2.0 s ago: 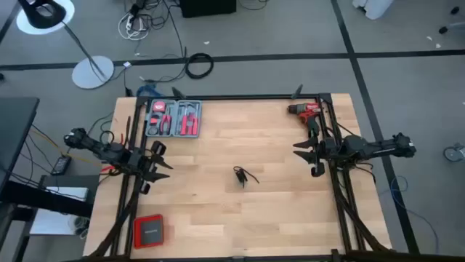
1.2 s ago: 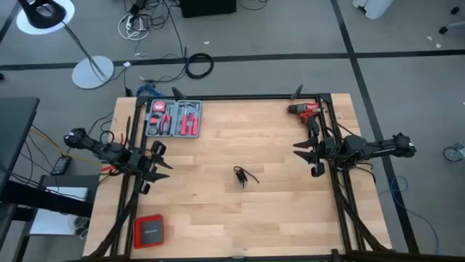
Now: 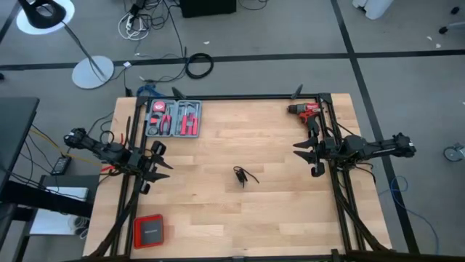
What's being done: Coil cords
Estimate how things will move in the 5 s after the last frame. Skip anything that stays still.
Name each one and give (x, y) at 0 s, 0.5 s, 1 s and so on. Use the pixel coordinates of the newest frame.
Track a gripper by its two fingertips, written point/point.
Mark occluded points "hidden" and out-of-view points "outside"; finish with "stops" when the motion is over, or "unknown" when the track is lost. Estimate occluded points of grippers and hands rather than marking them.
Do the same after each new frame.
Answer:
robot's left gripper: (173, 170)/(170, 177) (173, 170)/(170, 177) (173, 170)/(170, 177) (173, 170)/(170, 177) (173, 170)/(170, 177) (171, 168)/(168, 175) (172, 145)/(172, 151) (175, 142)/(176, 148) (188, 146)/(189, 153) (200, 155)/(201, 162) (209, 165)/(210, 172)
robot's right gripper: (293, 151)/(293, 146) (293, 151)/(293, 146) (293, 151)/(293, 146) (293, 151)/(293, 146) (294, 151)/(293, 145) (296, 148)/(295, 143) (292, 142)/(292, 137) (282, 141)/(283, 136) (268, 152)/(268, 147) (260, 165)/(261, 160) (257, 168)/(258, 164)

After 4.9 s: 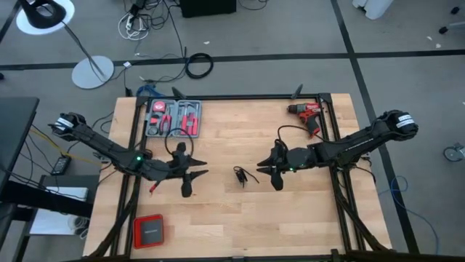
robot's left gripper: (208, 164)/(209, 171) (215, 170)/(216, 177) (222, 171)/(223, 177) (222, 168)/(223, 175) (221, 170)/(222, 177) (221, 170)/(222, 177) (221, 170)/(222, 177) (221, 170)/(222, 177) (221, 174)/(222, 181) (227, 175)/(228, 182) (229, 175)/(230, 182)
robot's right gripper: (257, 170)/(258, 165) (255, 173)/(256, 170) (249, 178)/(250, 174) (246, 180)/(247, 176) (246, 180)/(247, 176) (244, 176)/(246, 172) (243, 178)/(245, 175) (245, 176)/(245, 175) (248, 174)/(248, 173) (254, 170)/(254, 169) (255, 174)/(256, 173)

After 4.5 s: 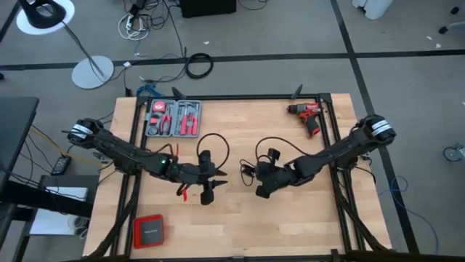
black cord with power adapter: (248, 172) (247, 178) (247, 184) (246, 188) (244, 188) (244, 188) (247, 181) (248, 176) (251, 172) (250, 176) (248, 180)
robot's left gripper: (227, 175)/(228, 182) (229, 175)/(230, 182) (232, 171)/(233, 179) (235, 173)/(235, 183) (236, 176)/(235, 184) (235, 178)/(235, 179) (239, 179)/(239, 179) (238, 191)/(237, 191) (232, 192)/(232, 194) (233, 179)/(233, 188) (231, 171)/(232, 180)
robot's right gripper: (254, 170)/(254, 169) (255, 174)/(256, 173) (255, 182)/(255, 181) (252, 185)/(252, 184) (250, 184)/(250, 184) (251, 183)/(251, 183) (255, 172)/(255, 171) (259, 160)/(259, 160) (263, 154)/(263, 154) (259, 164)/(259, 163) (253, 170)/(253, 170)

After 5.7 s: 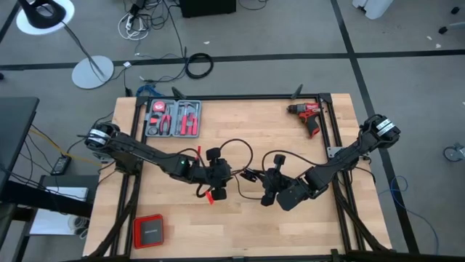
black cord with power adapter: (247, 180) (248, 180) (249, 179) (250, 178) (252, 178) (254, 178) (255, 179) (256, 179) (256, 177) stops
robot's left gripper: (232, 168)/(233, 177) (235, 172)/(235, 172) (237, 175)/(237, 175) (229, 185)/(229, 185) (231, 177)/(231, 187) (232, 175)/(232, 184) (225, 172)/(225, 181) (236, 189)/(235, 198) (238, 193)/(238, 197) (225, 184)/(225, 185) (225, 170)/(225, 170)
robot's right gripper: (254, 172)/(254, 171) (255, 172)/(255, 171) (258, 167)/(259, 167) (265, 159)/(265, 158) (267, 162)/(267, 161) (269, 163)/(269, 162) (269, 167)/(270, 166) (268, 161)/(268, 160) (268, 162)/(268, 161) (268, 164)/(268, 163) (276, 165)/(276, 164)

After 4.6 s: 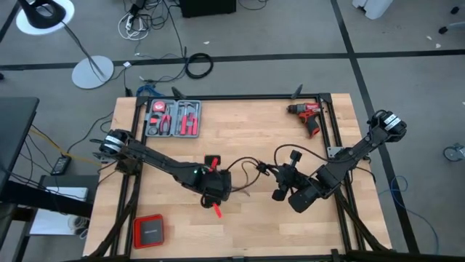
black cord with power adapter: (256, 175) (258, 174) (259, 172) (256, 170) (254, 168) (252, 164) (250, 159) (250, 158) (249, 158) (246, 159) (244, 159)
robot's left gripper: (221, 176)/(221, 176) (226, 172)/(226, 172) (233, 191)/(233, 192) (231, 191)/(231, 191) (233, 173)/(233, 173) (227, 158)/(227, 159) (224, 145)/(224, 152) (230, 144)/(230, 152) (237, 146)/(237, 153) (241, 150)/(240, 157) (240, 150)/(239, 157)
robot's right gripper: (268, 166)/(268, 166) (277, 163)/(278, 162) (279, 151)/(280, 151) (279, 150)/(279, 150) (278, 153)/(278, 152) (273, 153)/(273, 153) (267, 145)/(268, 144) (267, 144)/(267, 144) (264, 144)/(264, 143) (260, 145)/(260, 145) (257, 147)/(257, 147)

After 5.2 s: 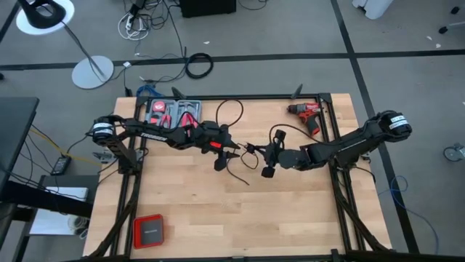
black cord with power adapter: (243, 159) (240, 159) (241, 158) (240, 159) (240, 157) (239, 154) (240, 150) (241, 151) (242, 156) (242, 159) (241, 159)
robot's left gripper: (240, 149)/(240, 156) (242, 145)/(242, 153) (240, 149)/(240, 154) (242, 148)/(242, 151) (238, 147)/(238, 147) (235, 147)/(235, 147) (238, 150)/(238, 150) (238, 152)/(238, 153) (235, 151)/(235, 157) (239, 148)/(239, 154) (240, 146)/(239, 153)
robot's right gripper: (256, 148)/(256, 147) (251, 147)/(251, 146) (252, 145)/(253, 144) (252, 146)/(252, 145) (253, 146)/(253, 146) (257, 134)/(258, 134) (256, 121)/(256, 121) (255, 132)/(255, 132) (259, 141)/(260, 141) (256, 147)/(257, 146) (254, 148)/(255, 148)

